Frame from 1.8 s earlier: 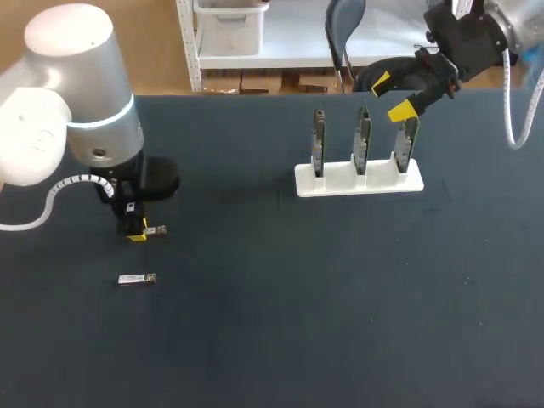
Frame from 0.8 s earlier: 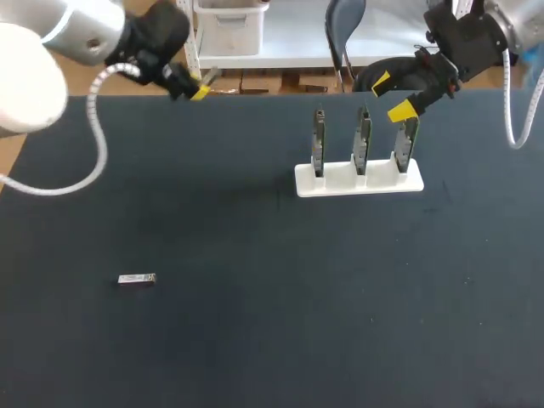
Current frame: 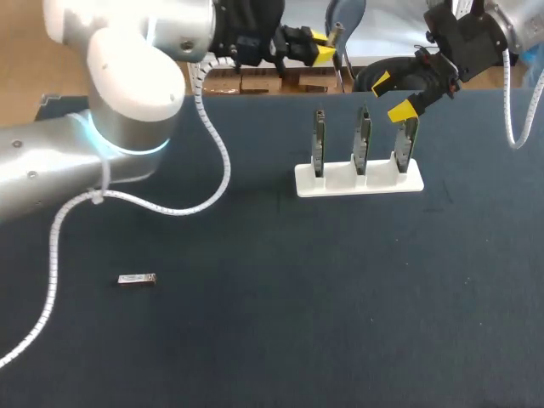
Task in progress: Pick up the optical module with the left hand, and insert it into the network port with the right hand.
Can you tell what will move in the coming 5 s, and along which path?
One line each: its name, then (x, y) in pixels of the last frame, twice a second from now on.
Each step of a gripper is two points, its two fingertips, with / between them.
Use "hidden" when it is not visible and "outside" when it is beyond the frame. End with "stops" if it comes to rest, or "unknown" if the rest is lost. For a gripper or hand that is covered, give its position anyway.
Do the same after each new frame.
silver optical module: (331, 42) (360, 56) (367, 66) (372, 76) (373, 80) (371, 82) (368, 84) (369, 87) stops
robot's left gripper: (330, 46)/(332, 52) (361, 62)/(362, 67) (366, 79)/(367, 84) (374, 82)/(375, 87) (374, 85)/(375, 90) (370, 89)/(372, 94) (368, 92)/(370, 96) (369, 94)/(371, 99) stops

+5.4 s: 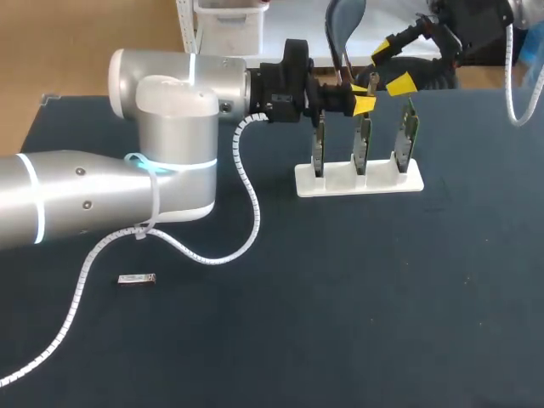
robot's left gripper: (371, 97)/(373, 101) (371, 97)/(373, 101) (371, 97)/(373, 101) (371, 97)/(373, 101) (371, 97)/(373, 101) (371, 97)/(373, 101) (371, 97)/(373, 101) (371, 97)/(373, 101) (368, 89)/(376, 109) (353, 91)/(363, 121) (353, 98)/(362, 128)
robot's right gripper: (388, 89)/(372, 62) (381, 91)/(367, 62) (378, 92)/(365, 64) (377, 92)/(365, 65) (376, 92)/(365, 65) (375, 93)/(365, 66) (375, 89)/(366, 68) (371, 82)/(370, 77) stops

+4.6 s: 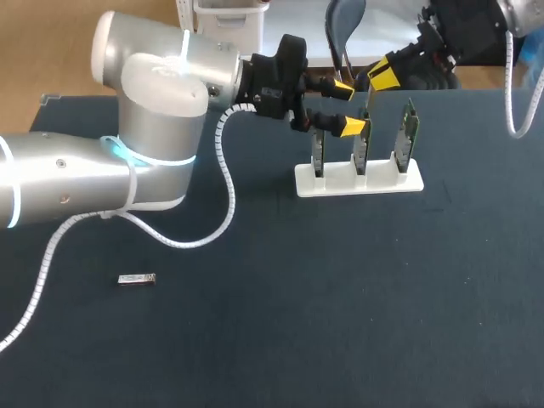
silver optical module: (371, 92) (371, 92) (371, 92) (371, 92) (373, 92) (372, 95) (370, 98) (368, 102) stops
robot's right gripper: (372, 83)/(371, 79) (373, 83)/(371, 79) (373, 83)/(371, 79) (373, 83)/(371, 79) (375, 84)/(373, 80) (372, 87)/(370, 83) (368, 91)/(366, 86) (367, 95)/(366, 90) (366, 99)/(363, 91) (372, 96)/(360, 69) (369, 87)/(364, 75)

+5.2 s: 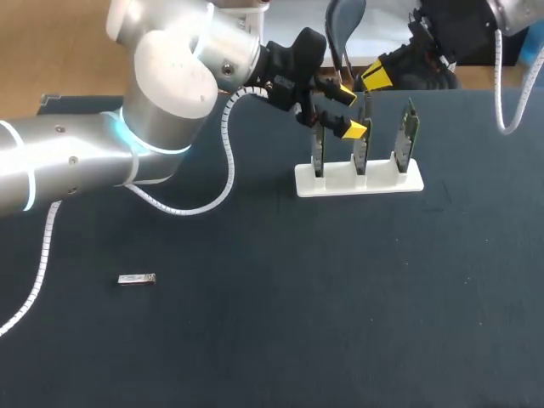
silver optical module: (367, 105) (367, 105) (366, 111) (365, 117) stops
robot's right gripper: (366, 84)/(364, 81) (365, 89)/(365, 89) (364, 99)/(364, 99) (365, 104)/(365, 104) (364, 108)/(364, 108) (368, 87)/(368, 87) (420, 85)/(420, 85) (434, 93)/(434, 93) stops

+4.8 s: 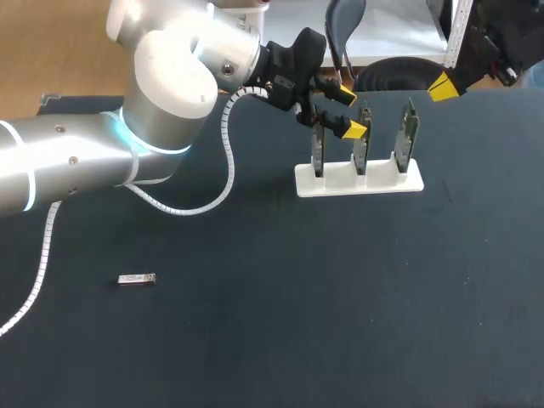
robot's left gripper: (353, 101)/(362, 131) (353, 101)/(362, 131) (353, 101)/(362, 131) (344, 71)/(352, 105) (266, 70)/(275, 114) (174, 159)/(181, 206) (123, 218)/(125, 271) (116, 252)/(113, 303) (121, 260)/(117, 309) (120, 258)/(118, 305) (125, 260)/(122, 305)
robot's right gripper: (431, 95)/(430, 95) (431, 96)/(430, 96) (436, 106)/(426, 87) (438, 110)/(424, 83) stops

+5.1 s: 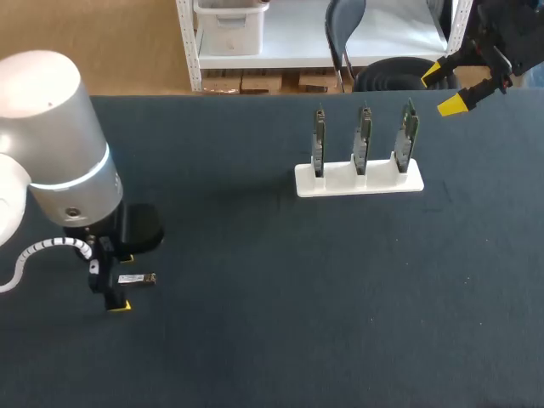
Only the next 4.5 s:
silver optical module: (137, 279) (137, 279) (147, 255) (172, 194) (197, 134) (265, 63) (358, 42) (403, 60) (414, 65) (425, 71)
robot's left gripper: (126, 261)/(123, 306) (132, 263)/(129, 306) (129, 281)/(127, 293) (136, 265)/(136, 271) (175, 160)/(177, 165) (261, 56)/(264, 62) (363, 47)/(365, 52) (408, 66)/(409, 72) (432, 74)/(433, 79) (430, 76)/(431, 80)

